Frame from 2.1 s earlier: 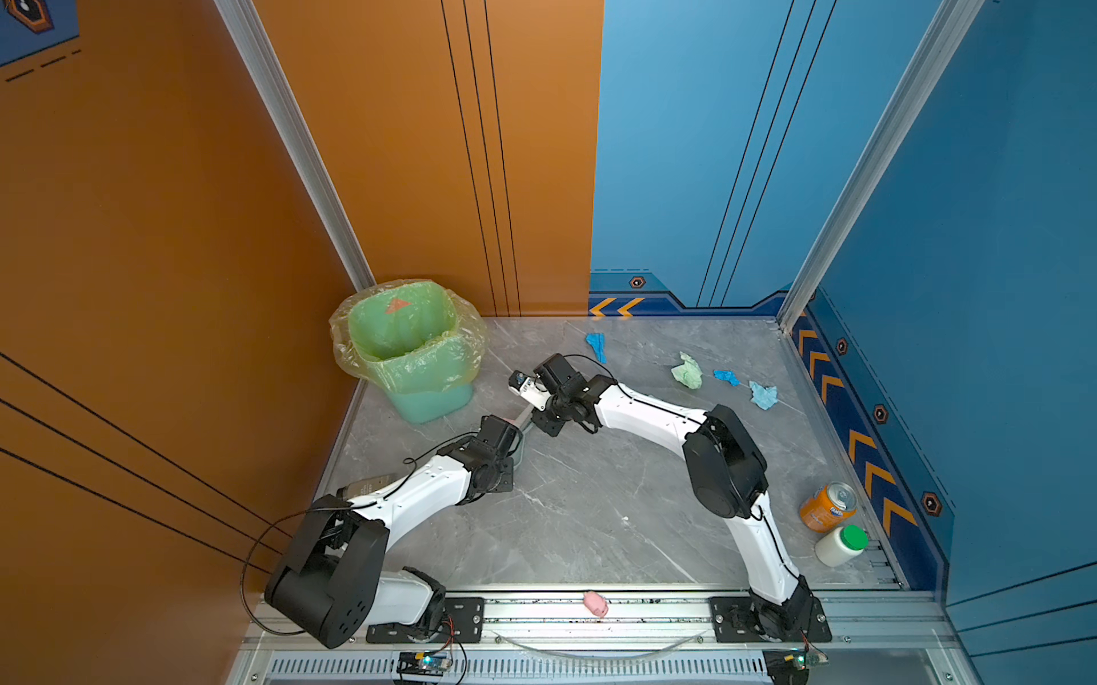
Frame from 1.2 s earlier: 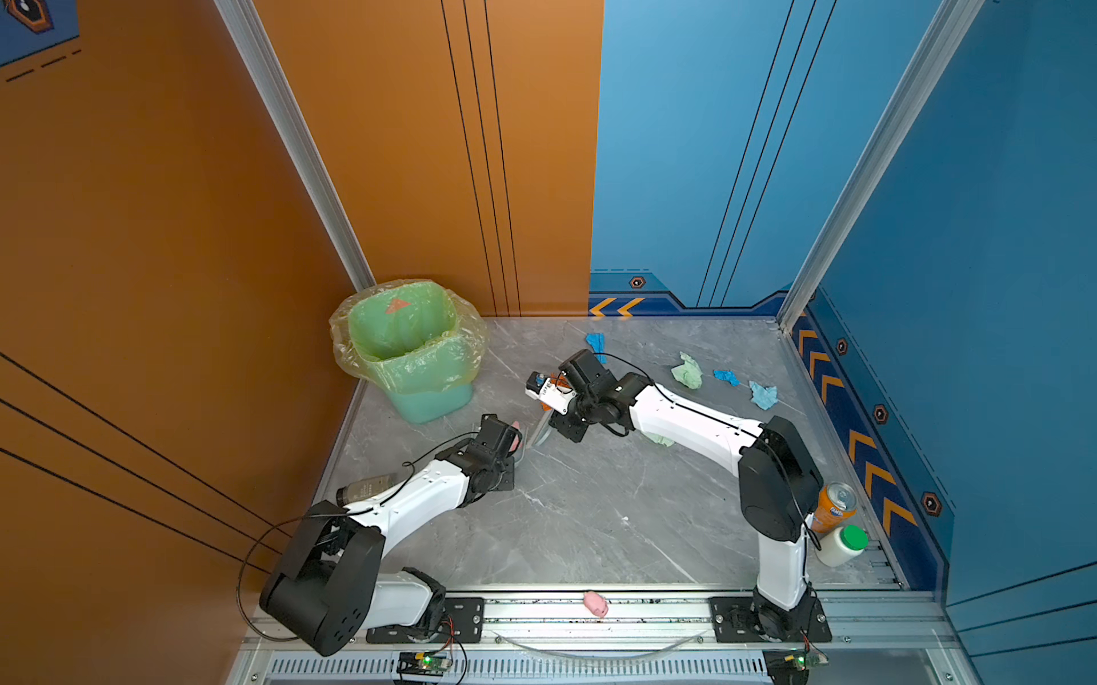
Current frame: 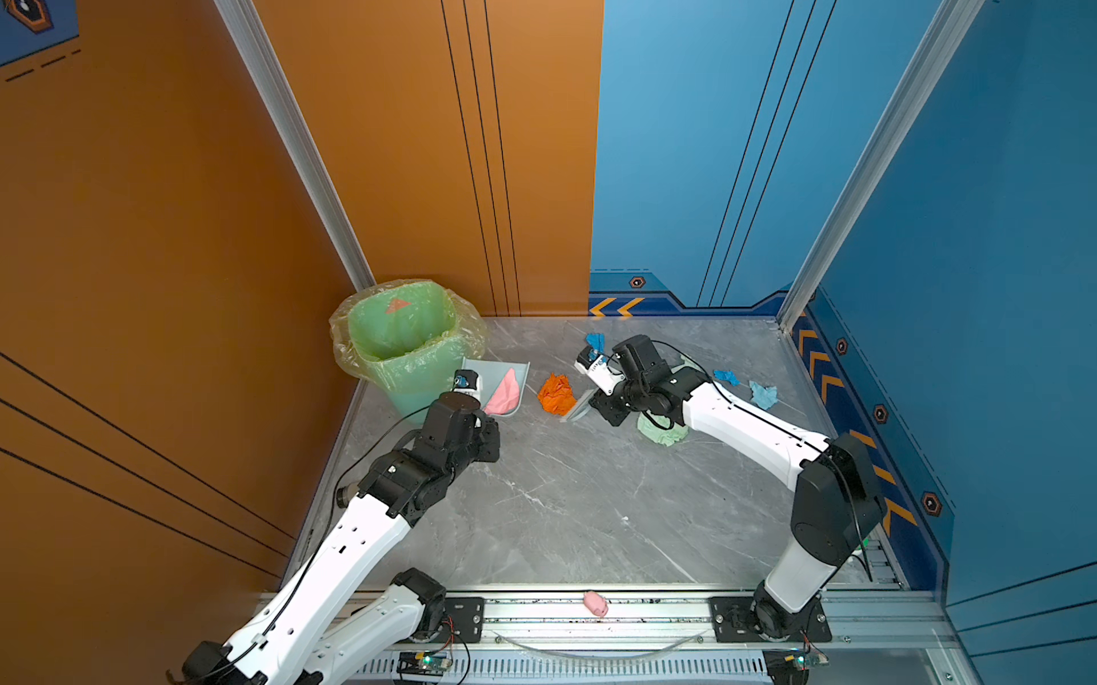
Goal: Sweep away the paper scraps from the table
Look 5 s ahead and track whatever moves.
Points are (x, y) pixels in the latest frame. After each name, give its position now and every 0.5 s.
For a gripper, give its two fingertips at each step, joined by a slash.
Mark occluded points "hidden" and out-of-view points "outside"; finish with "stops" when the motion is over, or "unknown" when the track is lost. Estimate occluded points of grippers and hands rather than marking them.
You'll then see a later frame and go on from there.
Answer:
grey-blue dustpan: (494, 390) (475, 349) (442, 319) (429, 290) (415, 275) (411, 271) (408, 269) (452, 295) (508, 333) (542, 396) (538, 443)
small grey hand brush: (583, 404) (583, 407) (583, 410) (585, 412) (586, 414) (586, 416) (586, 418) (589, 410) (594, 396) (604, 370) (604, 356)
pink paper scrap: (502, 394) (485, 352) (447, 321) (424, 298) hidden hidden hidden hidden hidden hidden hidden
robot's left gripper: (484, 423)/(493, 423) (471, 380)/(480, 380) (440, 348)/(446, 344) (436, 317)/(438, 312) (430, 307)/(428, 301) (428, 301)/(424, 296) (425, 297)/(421, 292) (460, 299)/(462, 293) (508, 362)/(515, 361) (530, 421)/(538, 423) (512, 470)/(520, 472)
robot's right gripper: (592, 403)/(596, 398) (593, 405)/(598, 401) (593, 406)/(597, 402) (594, 409)/(598, 404) (595, 412)/(599, 407) (596, 413)/(600, 408) (596, 414)/(601, 409) (597, 407)/(602, 402) (602, 397)/(607, 393) (614, 369)/(621, 367) (611, 356)/(618, 355)

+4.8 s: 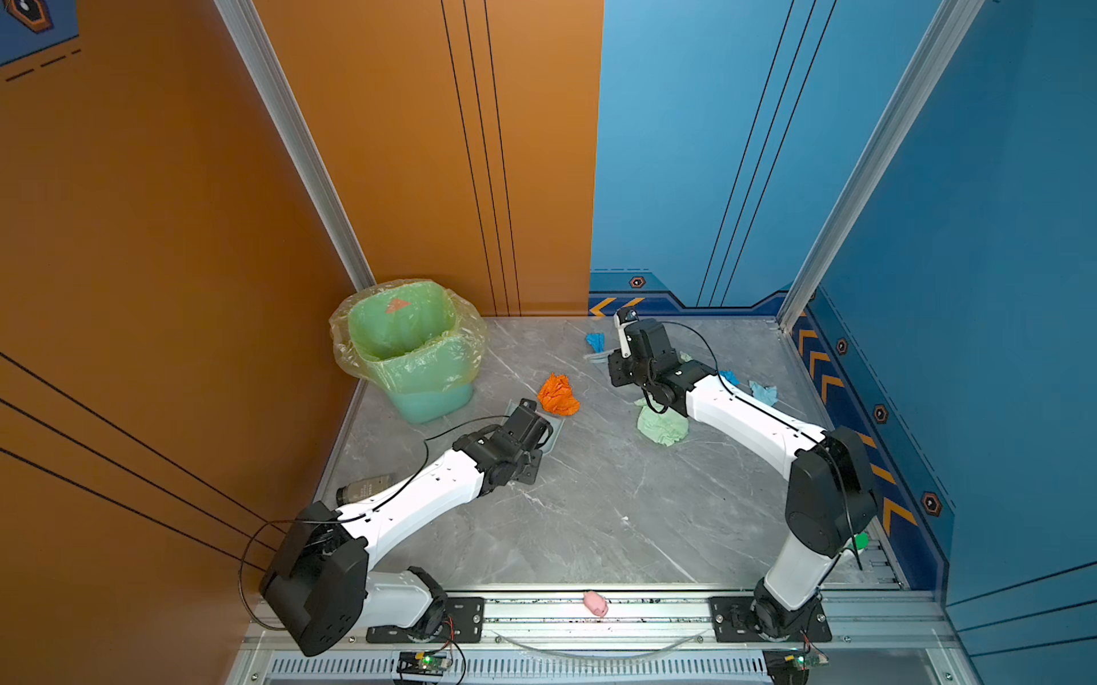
grey-blue dustpan: (538, 435) (537, 454) (541, 454) (544, 452) (545, 449) (545, 447) (545, 446) (542, 443) (534, 435) (523, 414) (493, 372)
small grey hand brush: (607, 356) (600, 354) (586, 378) (580, 399) (579, 418) (576, 427) (570, 399) (562, 408) (566, 402) (591, 378) (616, 366)
orange paper scrap: (557, 396) (557, 396) (557, 396) (556, 404) (554, 418) (551, 430) (548, 429) (546, 429) (541, 426) (533, 406) (498, 362)
robot's left gripper: (516, 456)/(524, 458) (515, 475)/(523, 477) (526, 477)/(533, 478) (530, 475)/(537, 476) (532, 472)/(539, 474) (533, 471)/(540, 473) (531, 469)/(538, 470) (528, 466)/(535, 467) (523, 460)/(530, 460) (513, 444)/(521, 445) (482, 403)/(490, 403)
robot's right gripper: (614, 357)/(621, 355) (606, 358)/(612, 357) (594, 370)/(600, 368) (584, 400)/(590, 398) (577, 427)/(582, 422) (586, 424)/(592, 419) (589, 388)/(595, 386) (561, 411)/(566, 407) (576, 398)/(582, 395) (600, 379)/(606, 377) (634, 366)/(640, 365)

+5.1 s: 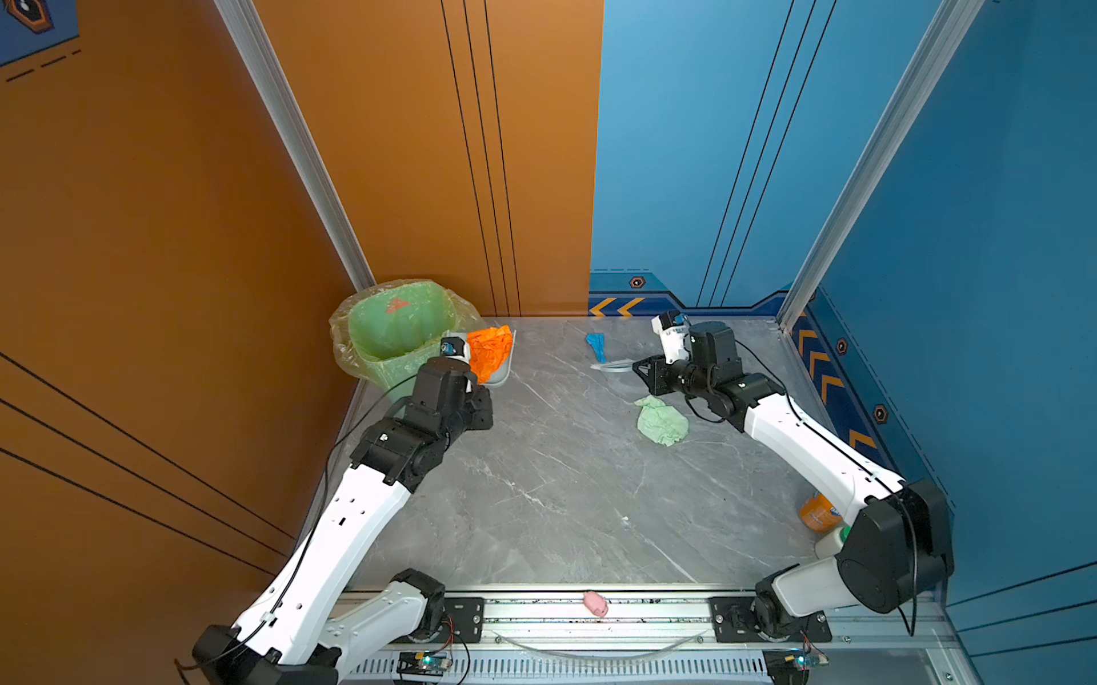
grey-blue dustpan: (485, 361) (461, 336) (437, 310) (425, 293) (421, 285) (413, 283) (409, 276) (406, 269) (435, 295) (487, 344) (538, 393)
small grey hand brush: (620, 365) (620, 366) (619, 368) (619, 370) (620, 372) (622, 375) (625, 376) (628, 378) (636, 385) (647, 395) (658, 405)
orange paper scrap: (488, 351) (458, 325) (427, 300) (414, 284) (408, 281) (391, 292) hidden hidden hidden hidden hidden
large light green paper scrap: (662, 423) (662, 423) (662, 423) (662, 423) (662, 423) (662, 423) (662, 423) (662, 423) (656, 420) (648, 415) (639, 410)
robot's left gripper: (474, 394)/(482, 393) (440, 360)/(449, 358) (428, 338)/(434, 334) (431, 323)/(433, 317) (431, 314)/(430, 308) (427, 312)/(425, 306) (421, 307)/(416, 302) (420, 307)/(417, 301) (454, 324)/(458, 319) (507, 369)/(515, 369) (524, 422)/(532, 423)
robot's right gripper: (634, 367)/(640, 366) (634, 366)/(639, 365) (633, 369)/(638, 368) (634, 370)/(640, 369) (635, 374)/(641, 373) (637, 376)/(643, 375) (638, 376)/(643, 375) (638, 376)/(644, 375) (666, 385)/(672, 385) (689, 400)/(696, 401) (671, 414)/(678, 414)

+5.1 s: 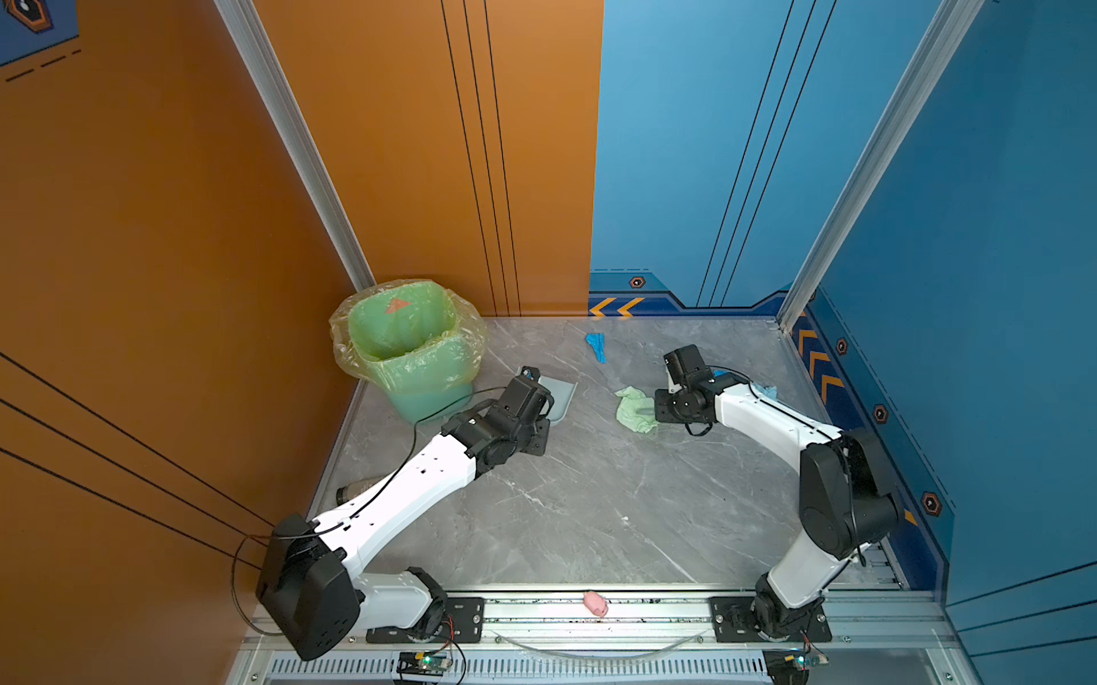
grey-blue dustpan: (548, 402) (557, 418) (566, 433) (573, 445) (574, 445) (574, 445) (574, 444) (574, 444) (571, 443) (560, 434) (546, 407)
small grey hand brush: (660, 408) (646, 394) (633, 381) (621, 374) (614, 394) (610, 412) (610, 416) (609, 398) (613, 371) (621, 360) (624, 369)
large light green paper scrap: (638, 409) (620, 403) (602, 397) (587, 393) (584, 400) (579, 414) (574, 430) (574, 430) (571, 428) (559, 418) (544, 389)
robot's left gripper: (528, 426)/(536, 428) (538, 443)/(546, 445) (549, 456)/(556, 459) (550, 465)/(557, 467) (550, 469)/(557, 472) (553, 466)/(560, 469) (555, 465)/(561, 468) (555, 465)/(562, 467) (555, 465)/(562, 467) (542, 458)/(550, 460) (529, 435)/(537, 437)
robot's right gripper: (662, 412)/(669, 412) (628, 392)/(634, 393) (621, 364)/(627, 365) (626, 373)/(632, 373) (623, 396)/(629, 394) (616, 415)/(622, 413) (614, 422)/(619, 419) (609, 399)/(614, 396) (629, 361)/(634, 360) (629, 358)/(635, 358) (633, 369)/(639, 369)

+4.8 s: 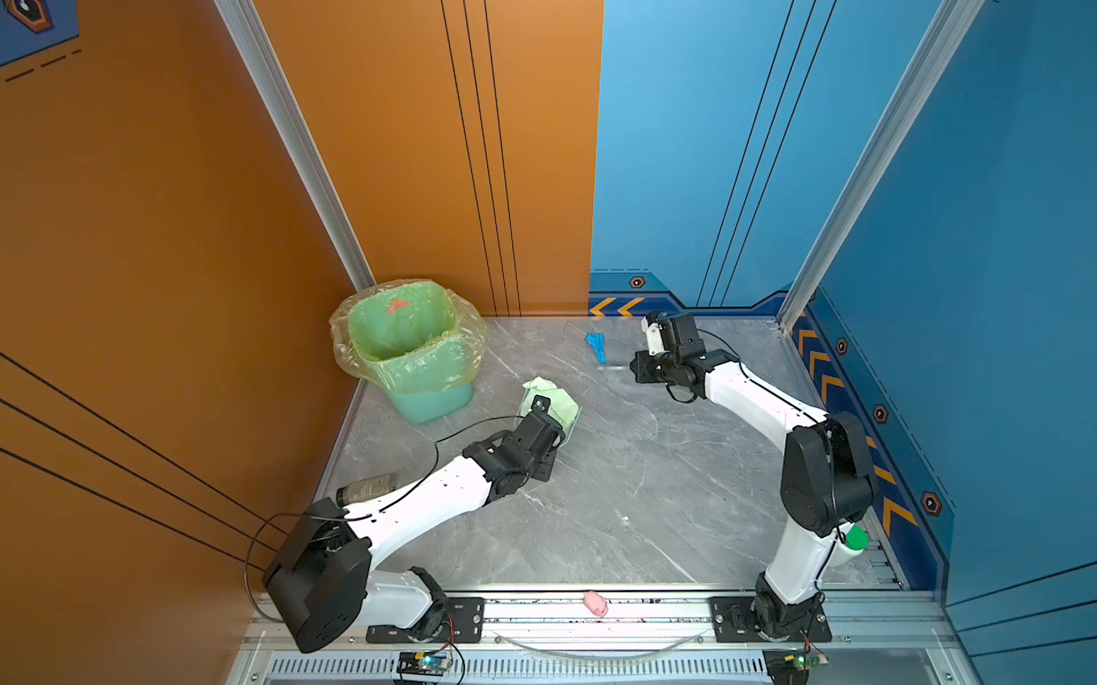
grey-blue dustpan: (552, 421) (536, 386) (474, 344) (440, 326) (419, 313) (417, 296) (414, 279) (425, 280) (445, 294) (474, 312) (518, 343)
small grey hand brush: (624, 366) (624, 374) (625, 376) (626, 377) (626, 377) (627, 378) (628, 378) (629, 377) (630, 374) (630, 362) (625, 341)
large light green paper scrap: (550, 404) (535, 366) (471, 324) (435, 311) (415, 307) hidden hidden hidden hidden hidden hidden
robot's left gripper: (533, 447)/(541, 450) (519, 414)/(527, 416) (463, 374)/(473, 375) (429, 357)/(438, 356) (420, 347)/(427, 343) (427, 321)/(430, 316) (425, 308)/(425, 302) (424, 302)/(423, 297) (435, 317)/(439, 312) (476, 346)/(484, 344) (520, 373)/(528, 373)
robot's right gripper: (632, 366)/(638, 366) (634, 373)/(640, 373) (635, 377)/(640, 377) (635, 377)/(641, 377) (635, 376)/(641, 376) (635, 374)/(641, 374) (637, 377)/(643, 377) (639, 378)/(645, 378) (640, 375)/(646, 376) (640, 362)/(646, 361) (637, 336)/(643, 336)

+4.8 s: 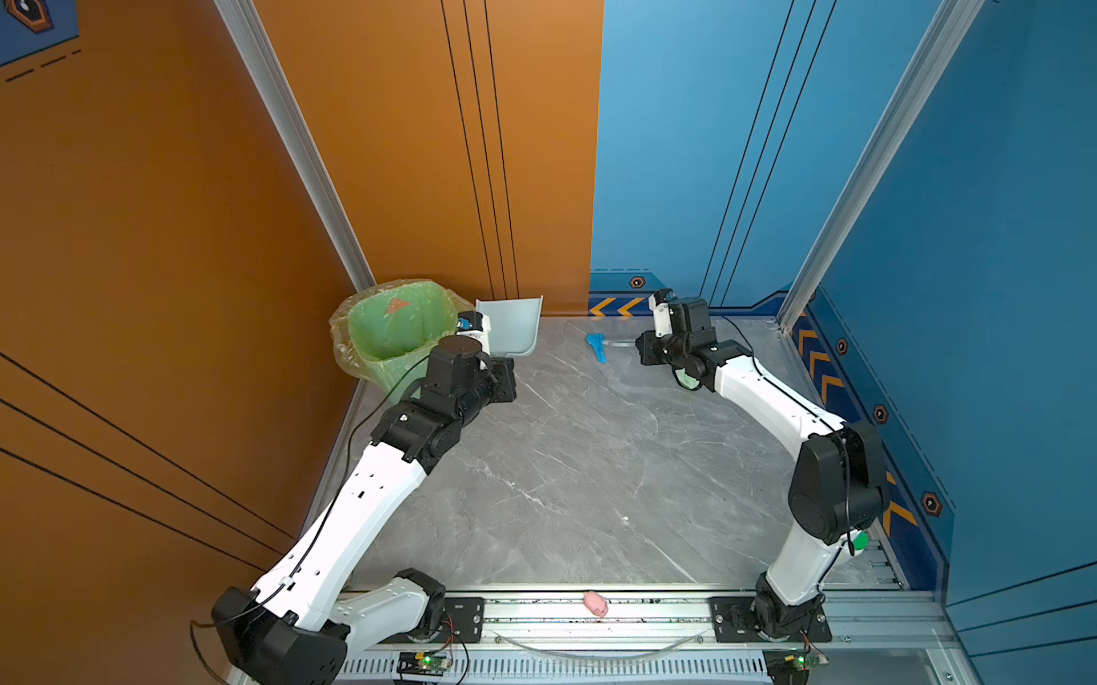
grey-blue dustpan: (506, 329) (544, 371) (570, 409) (572, 424) (574, 429) (574, 430) (574, 428) (577, 432) (581, 436) stops
small grey hand brush: (627, 342) (621, 338) (616, 332) (613, 341) (608, 354) (605, 366) (608, 399) (613, 394) (619, 383) (613, 386) (605, 406)
long blue paper scrap: (596, 348) (596, 348) (596, 348) (596, 348) (596, 348) (595, 350) (590, 388) (591, 395) (592, 397) (587, 400) (578, 404)
robot's left gripper: (503, 363)/(511, 362) (548, 390)/(556, 391) (551, 435)/(558, 437) (557, 448)/(564, 450) (557, 451)/(564, 453) (557, 450)/(564, 452) (557, 450)/(564, 452) (558, 450)/(565, 452) (560, 456)/(566, 459) stops
robot's right gripper: (638, 342)/(644, 342) (632, 335)/(638, 334) (625, 331)/(631, 331) (619, 336)/(624, 336) (614, 349)/(619, 349) (612, 367)/(617, 366) (615, 401)/(621, 399) (620, 398)/(626, 396) (629, 379)/(635, 378) (623, 390)/(629, 388) (617, 409)/(623, 406)

